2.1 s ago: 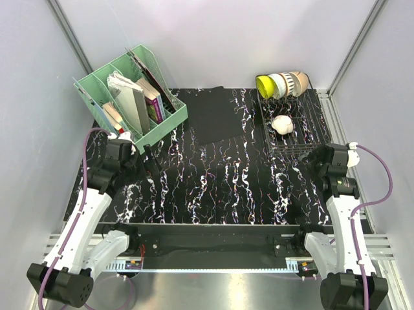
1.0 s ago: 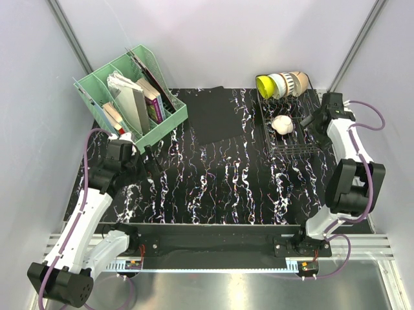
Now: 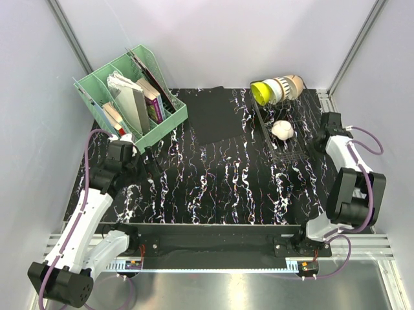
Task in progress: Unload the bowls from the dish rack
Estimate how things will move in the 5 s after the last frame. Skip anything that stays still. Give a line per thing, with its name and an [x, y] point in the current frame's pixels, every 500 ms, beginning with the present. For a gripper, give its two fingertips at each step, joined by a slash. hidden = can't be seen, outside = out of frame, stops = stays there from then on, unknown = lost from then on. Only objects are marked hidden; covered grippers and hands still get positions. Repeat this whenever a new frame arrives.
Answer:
wire dish rack: [290, 123] [283, 141] [285, 145] [286, 148] stops
yellow-green bowl: [261, 93] [247, 116] [247, 121] [247, 126] [241, 133] [242, 133] [244, 133] [246, 134] stops
plain white bowl: [272, 91] [258, 112] [259, 117] [258, 121] [252, 127] [253, 127] [254, 127] stops
striped bowl: [282, 89] [268, 108] [269, 112] [268, 115] [261, 120] stops
tan bowl: [293, 87] [279, 104] [280, 108] [278, 111] [270, 113] stops
small scalloped cream bowl: [282, 130] [275, 152] [279, 157] [281, 160] [282, 161] stops
robot's left gripper: [141, 178]/[162, 170] [141, 177]/[161, 170] [141, 177]/[161, 170] [141, 177]/[161, 170] [141, 178]/[161, 171] [140, 174]/[161, 167] [141, 172]/[162, 165] [143, 168]/[165, 163] [177, 130]/[198, 130] [214, 121]/[233, 125] [219, 120]/[237, 124]
robot's right gripper: [306, 153]/[306, 153] [306, 174]/[306, 174] [311, 178]/[311, 178] [318, 176]/[318, 176] [323, 175]/[323, 175] [324, 174]/[324, 174] [326, 178]/[326, 178] [331, 171]/[331, 171] [319, 164]/[331, 173] [313, 165]/[327, 177] [313, 165]/[327, 178]

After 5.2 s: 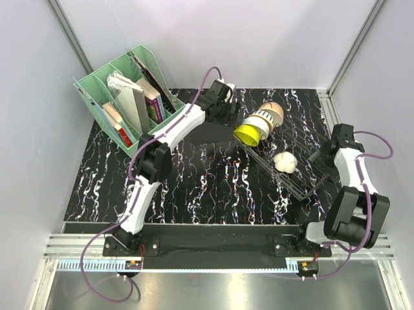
wire dish rack: [286, 150] [287, 151] [288, 156] [285, 163] [271, 172] [254, 176] [248, 174] [239, 169] [230, 165] [225, 165] [225, 165]
yellow-green bowl: [247, 135] [250, 137] [252, 144] [249, 158] [235, 176] [220, 186] [216, 186] [210, 184] [203, 183] [198, 183] [198, 183]
plain white bowl: [256, 128] [257, 130] [257, 135] [251, 148] [234, 165] [216, 175] [211, 176] [202, 174] [195, 173] [189, 173] [189, 173]
striped bowl: [263, 121] [263, 123] [263, 128] [256, 139] [237, 154] [218, 163] [212, 163] [203, 162] [195, 161] [188, 161] [188, 161]
tan bowl: [271, 114] [272, 115] [271, 120] [263, 129] [241, 142] [222, 150] [214, 150] [204, 148] [195, 147] [189, 147] [189, 147]
small scalloped cream bowl: [285, 162] [286, 163] [288, 167] [287, 175] [274, 184] [259, 189] [254, 186] [248, 181] [239, 176] [234, 176] [234, 176]
robot's left gripper: [218, 122]/[236, 126] [231, 129]/[236, 130] [238, 137]/[239, 137] [230, 153]/[231, 154] [215, 176]/[216, 177] [189, 179]/[190, 179] [180, 177]/[183, 177] [176, 176]/[186, 176] [171, 175]/[175, 175] [163, 172]/[172, 171] [153, 165]/[168, 162]
robot's right gripper: [313, 165]/[327, 178] [314, 165]/[328, 179] [321, 169]/[335, 182] [323, 171]/[338, 184] [315, 167]/[327, 178] [294, 155]/[305, 167] [297, 158]/[303, 164] [282, 149]/[286, 152] [271, 142]/[275, 145] [261, 139]/[273, 149] [276, 137]/[292, 147]

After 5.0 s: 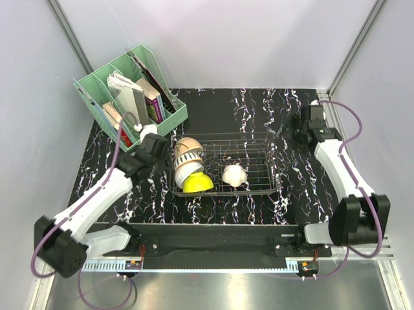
wire dish rack: [225, 165] [225, 165] [225, 165] [225, 165] [225, 165] [225, 165] [226, 164] [228, 164] [229, 163] [232, 164] [234, 165]
yellow-green bowl: [198, 183] [198, 183] [198, 183] [198, 183] [198, 183] [198, 184] [200, 184] [204, 184] [207, 185] [211, 187] [215, 188]
plain white bowl: [189, 173] [189, 173] [189, 173] [189, 173] [189, 173] [189, 174] [190, 175] [193, 177] [194, 177] [198, 178] [200, 180]
striped bowl: [188, 161] [188, 161] [188, 161] [188, 161] [188, 161] [189, 162] [189, 164] [191, 165] [192, 165] [195, 166] [198, 167]
small scalloped cream bowl: [234, 176] [234, 176] [234, 176] [234, 176] [234, 176] [235, 176] [236, 175] [237, 174] [239, 174] [241, 174] [244, 175]
robot's left gripper: [153, 165]/[168, 162] [146, 154]/[165, 153] [167, 142]/[184, 149] [174, 140]/[190, 150] [178, 138]/[193, 148] [180, 140]/[187, 144] [178, 139]/[183, 142] [180, 138]/[183, 141] [181, 139]/[183, 141] [184, 141]/[186, 142] [187, 140]/[188, 141]
robot's right gripper: [276, 137]/[292, 147] [270, 152]/[283, 161] [264, 163]/[275, 172] [263, 164]/[274, 173] [263, 165]/[274, 174] [262, 165]/[273, 174] [262, 167]/[272, 175] [259, 165]/[267, 172] [258, 164]/[266, 171] [254, 162]/[262, 169] [250, 168]/[258, 174]

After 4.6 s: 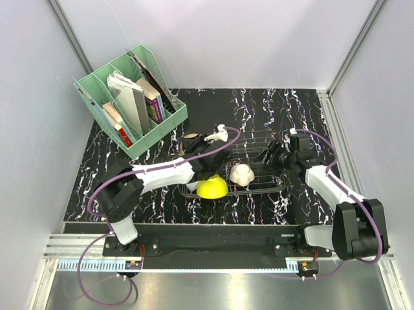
tan bowl: [192, 145] [194, 145] [195, 142] [193, 136] [180, 135] [168, 147] [162, 158] [166, 165] [168, 168] [165, 168] [164, 169]
robot's left gripper: [184, 141]/[186, 142] [187, 140]/[188, 141] [185, 137]/[186, 138] [181, 128]/[183, 129] [166, 127]/[168, 128] [143, 144]/[145, 144] [145, 163]/[147, 163] [153, 172]/[154, 171] [154, 173]/[155, 173] [147, 174]/[155, 172] [139, 158]/[153, 155]
robot's right gripper: [253, 162]/[261, 168] [251, 167]/[259, 174] [250, 167]/[258, 175] [250, 164]/[260, 173] [249, 147]/[259, 156] [251, 127]/[262, 136] [267, 135]/[282, 144] [269, 139]/[285, 147] [269, 142]/[285, 151] [269, 144]/[285, 152] [268, 153]/[283, 161]

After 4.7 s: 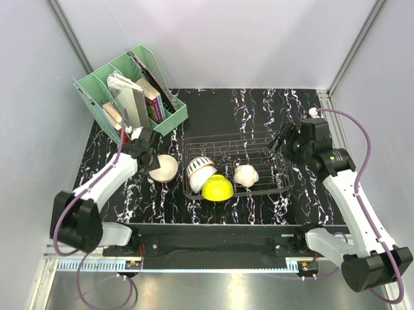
wire dish rack: [237, 166] [237, 166] [237, 166] [237, 166] [237, 166] [237, 166] [229, 165] stops
plain white bowl: [203, 179] [203, 179] [203, 179] [203, 179] [203, 179] [202, 180] [196, 179] stops
striped bowl: [200, 167] [200, 167] [200, 167] [200, 167] [200, 167] [200, 167] [193, 167] [191, 166] stops
robot's left gripper: [141, 170]/[152, 167] [156, 155]/[171, 156] [182, 154]/[196, 160] [188, 156]/[200, 164] [192, 158]/[204, 166] [198, 155]/[210, 163] [192, 154]/[203, 161] [188, 151]/[200, 160] [186, 150]/[198, 159] [185, 153]/[197, 161] [184, 155]/[197, 164]
robot's right gripper: [268, 146]/[284, 154] [267, 157]/[282, 165] [266, 159]/[282, 167] [265, 161]/[281, 170] [265, 162]/[281, 171] [265, 162]/[281, 171] [265, 163]/[281, 171] [262, 165]/[278, 173] stops

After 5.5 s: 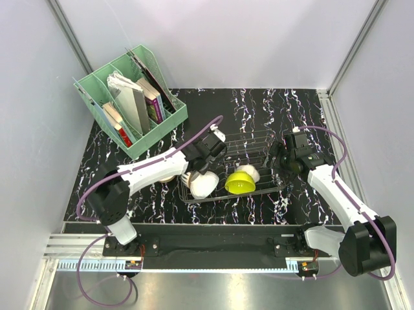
yellow-green bowl: [240, 183] [243, 170] [244, 171] stops
plain white bowl: [204, 185] [217, 183] [219, 184] stops
striped bowl: [191, 176] [193, 180] [194, 175] [193, 162] [176, 156] [158, 162] [163, 160] [165, 164] stops
small scalloped cream bowl: [248, 174] [267, 174] [268, 174] stops
robot's left gripper: [187, 157]/[199, 165] [188, 165]/[189, 166] [187, 161]/[188, 163] [187, 149]/[189, 150] [145, 143]/[147, 143] [138, 157]/[140, 157] [145, 159]/[147, 159] [149, 161]/[151, 161] [149, 162]/[155, 161] [140, 159]/[152, 156] [179, 153]/[196, 157]
robot's right gripper: [263, 166]/[279, 174] [263, 167]/[279, 175] [263, 168]/[279, 176] [264, 169]/[279, 178] [267, 160]/[282, 169] stops

